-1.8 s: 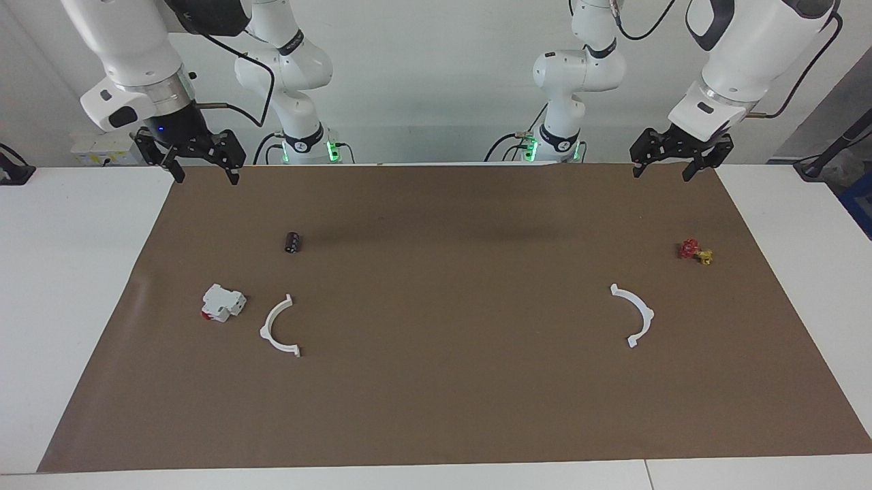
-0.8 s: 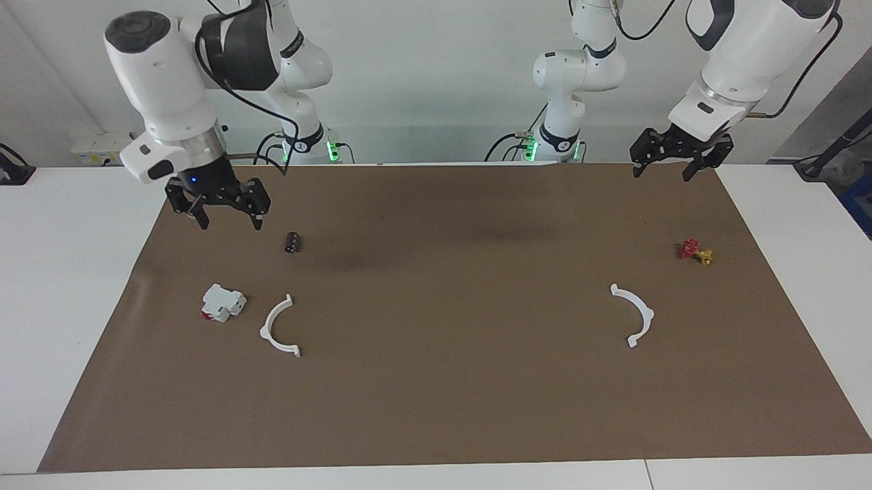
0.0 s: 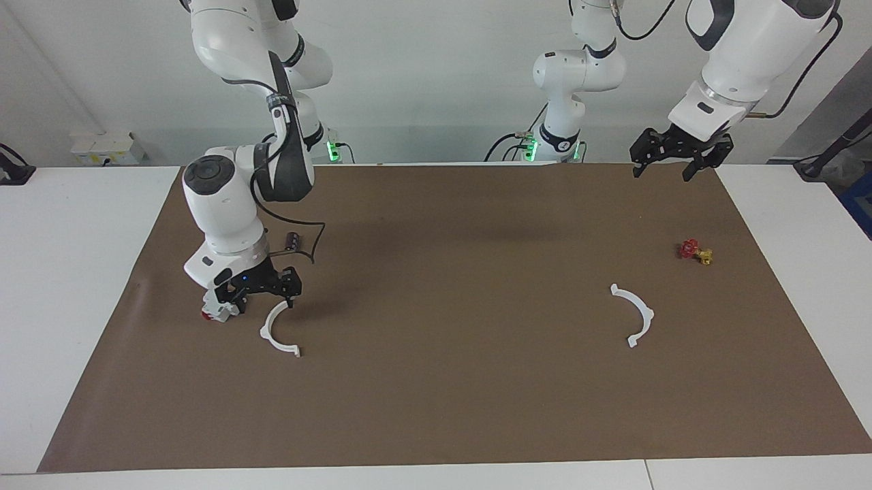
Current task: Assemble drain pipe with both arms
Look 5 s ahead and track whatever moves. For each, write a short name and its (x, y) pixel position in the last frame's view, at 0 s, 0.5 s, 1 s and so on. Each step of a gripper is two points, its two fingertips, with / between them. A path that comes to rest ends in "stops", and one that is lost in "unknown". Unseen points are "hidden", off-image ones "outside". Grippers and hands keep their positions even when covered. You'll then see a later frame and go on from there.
white half-ring pipe clamp: (278, 325) (278, 325) (278, 325) (278, 325) (357, 301) (423, 286) (443, 283) stops
robot's left gripper: (640, 173)/(686, 176) (640, 173)/(686, 176) (640, 173)/(686, 176) (638, 182)/(684, 185) (642, 215)/(686, 216) (647, 260)/(689, 259) (644, 293)/(683, 292) (646, 314)/(676, 312) (645, 316)/(669, 315) (643, 316)/(664, 315) (647, 316)/(655, 316)
robot's right gripper: (245, 310)/(289, 305) (246, 333)/(288, 323) (247, 342)/(276, 332) (262, 340)/(270, 337) (330, 312)/(339, 310) (414, 289)/(423, 289) (426, 291)/(434, 290) (430, 292)/(438, 291) (425, 293)/(443, 291) (395, 293)/(435, 292) (298, 270)/(342, 275)

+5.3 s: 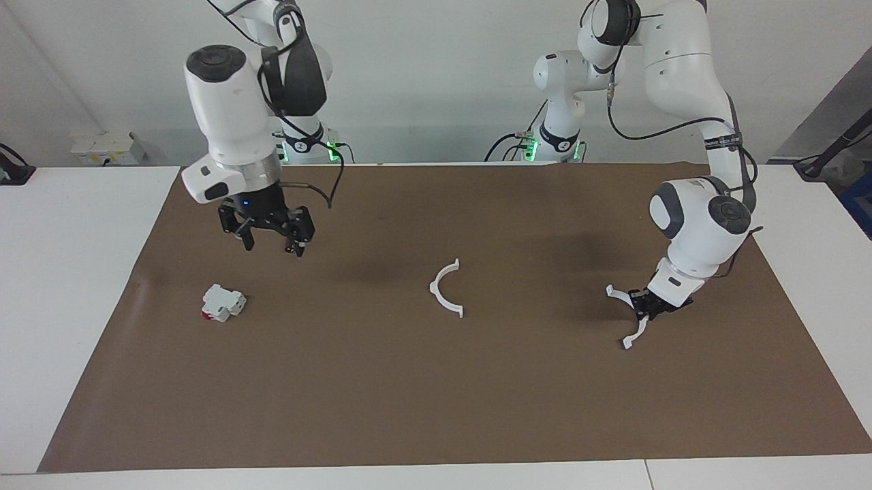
white half-ring pipe clamp: (629, 316) (578, 306) (533, 295) (502, 288) (488, 289) (483, 291) (480, 289) stops
robot's left gripper: (641, 317)/(649, 317) (589, 308)/(597, 308) (537, 294)/(545, 294) (507, 289)/(514, 289) (496, 294)/(504, 294) (492, 295)/(499, 296) (488, 294)/(496, 294) stops
robot's right gripper: (249, 245)/(295, 250) (190, 170)/(240, 176) (194, 170)/(244, 176) stops

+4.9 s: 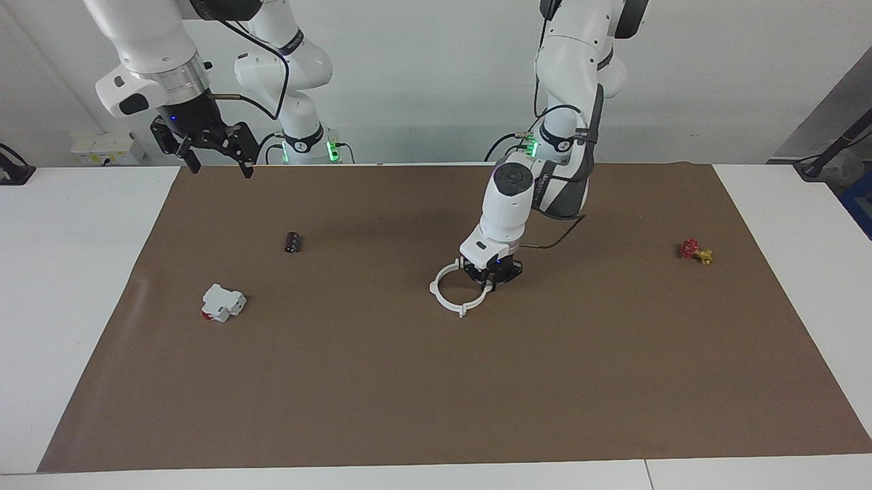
robot's left gripper: (484, 289)/(492, 289) (484, 289)/(492, 289) (484, 289)/(492, 289) (484, 289)/(492, 289) (482, 288)/(490, 289) (479, 289)/(489, 289) (467, 288)/(503, 290) (505, 287)/(543, 287) (583, 266)/(624, 266) (645, 226)/(690, 228) (682, 187)/(730, 190)

